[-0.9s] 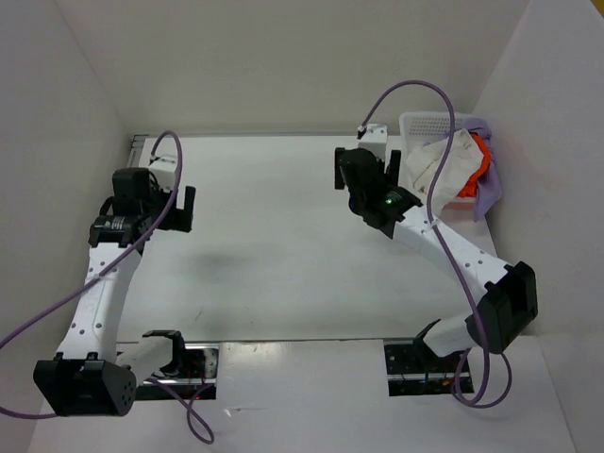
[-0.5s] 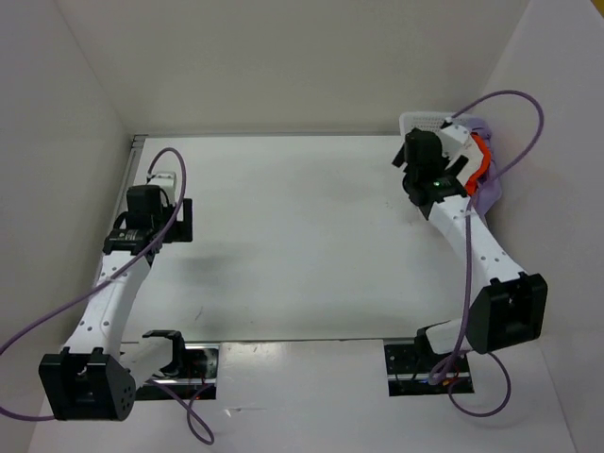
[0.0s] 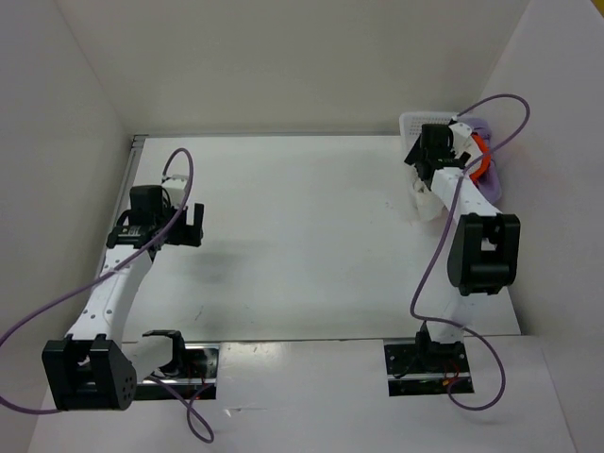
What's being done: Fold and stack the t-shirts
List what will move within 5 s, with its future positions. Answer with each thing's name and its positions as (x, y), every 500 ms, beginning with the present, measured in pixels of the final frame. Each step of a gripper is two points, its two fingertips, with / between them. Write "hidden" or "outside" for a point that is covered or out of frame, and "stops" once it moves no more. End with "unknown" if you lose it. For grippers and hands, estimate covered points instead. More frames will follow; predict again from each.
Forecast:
white t-shirt: (443, 171) (443, 171) (438, 159) (412, 138) (326, 166) (300, 205) (293, 217) (292, 214) (288, 213) (295, 219) (298, 224)
robot's left gripper: (171, 229)/(202, 234) (171, 228)/(202, 233) (174, 220)/(204, 226) (170, 207)/(201, 214) (137, 170)/(173, 175) (195, 216)/(216, 240) (233, 261)/(244, 288) (231, 265)/(231, 265) (177, 228)/(177, 228) (188, 227)/(188, 227) (164, 176)/(190, 193)
robot's right gripper: (420, 160)/(445, 175) (436, 166)/(436, 166) (454, 127)/(455, 128) (415, 92)/(415, 92) (341, 67)/(379, 68) (336, 188)/(364, 192) (330, 221)/(353, 227) (333, 228)/(333, 228) (360, 238)/(360, 238) (386, 237)/(386, 237) (378, 258)/(378, 258)

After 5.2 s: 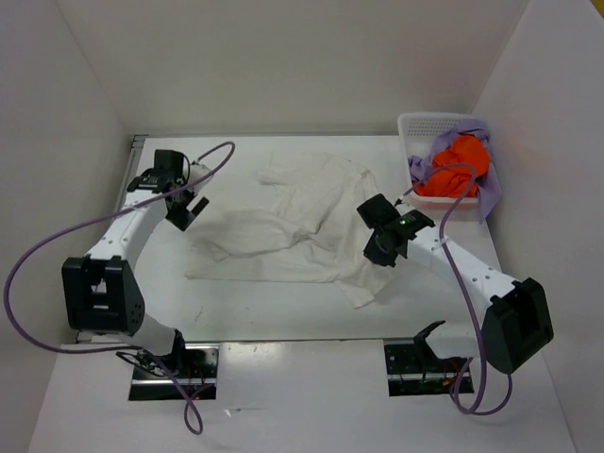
white t-shirt: (298, 226) (299, 226) (300, 226) (299, 208) (305, 198) (334, 169) (335, 179) (344, 188) (345, 188) (345, 188) (335, 176)
robot's left gripper: (157, 204)/(182, 224) (176, 252)/(196, 272) (201, 272)/(201, 272) (190, 233)/(190, 233) (180, 228)/(180, 228) (116, 90)/(116, 90) (166, 233)/(179, 245) (282, 207)/(291, 228) (306, 206)/(323, 217) (305, 221)/(322, 228) (315, 223)/(315, 223)
robot's right gripper: (373, 260)/(374, 260) (358, 265)/(386, 281) (358, 284)/(384, 300) (360, 222)/(360, 222) (360, 236)/(360, 236) (370, 93)/(370, 93) (356, 258)/(356, 258) (401, 218)/(401, 218) (394, 213)/(394, 213) stops

